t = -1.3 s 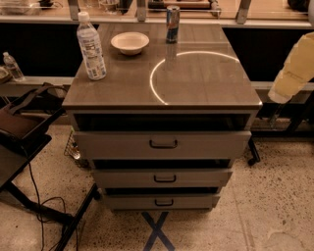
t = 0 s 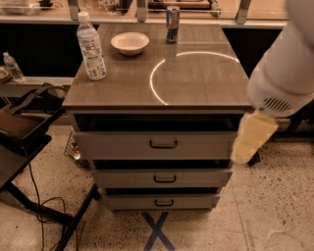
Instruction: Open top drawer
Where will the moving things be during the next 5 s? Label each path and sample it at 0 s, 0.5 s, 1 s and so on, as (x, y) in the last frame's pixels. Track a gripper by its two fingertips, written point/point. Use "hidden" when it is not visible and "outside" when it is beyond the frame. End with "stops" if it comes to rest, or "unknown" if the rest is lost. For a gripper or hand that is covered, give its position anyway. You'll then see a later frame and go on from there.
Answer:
grey drawer with black handle: (162, 128) (162, 128) (162, 128) (162, 128) (162, 128) (162, 128) (162, 128) (162, 128) (162, 130) (162, 138) (162, 141)
robot gripper with yellow fingers: (240, 161)/(249, 121) (224, 171)/(233, 129) (209, 181)/(217, 137) (190, 192)/(195, 146) (170, 204)/(171, 155) (164, 204)/(165, 156) (162, 198)/(163, 152) (162, 188)/(163, 148) (162, 168)/(163, 149) (164, 163)/(164, 158) (164, 167)/(164, 162)

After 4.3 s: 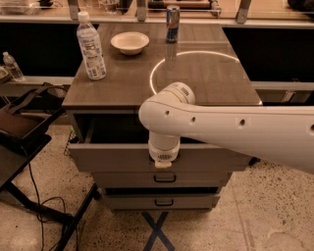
grey drawer with black handle: (162, 137) (162, 140) (162, 142) (162, 144) (162, 147) (162, 147) (162, 147) (162, 147) (162, 147) (163, 150) (163, 162)
robot gripper with yellow fingers: (163, 162)/(163, 157) (164, 166)/(164, 161) (165, 168)/(165, 163) (166, 169)/(166, 164) (167, 170)/(167, 166) (173, 157)/(173, 153) (180, 144)/(180, 140) (184, 137)/(184, 132) (183, 146)/(183, 142) (184, 159)/(184, 155) (187, 171)/(187, 167)

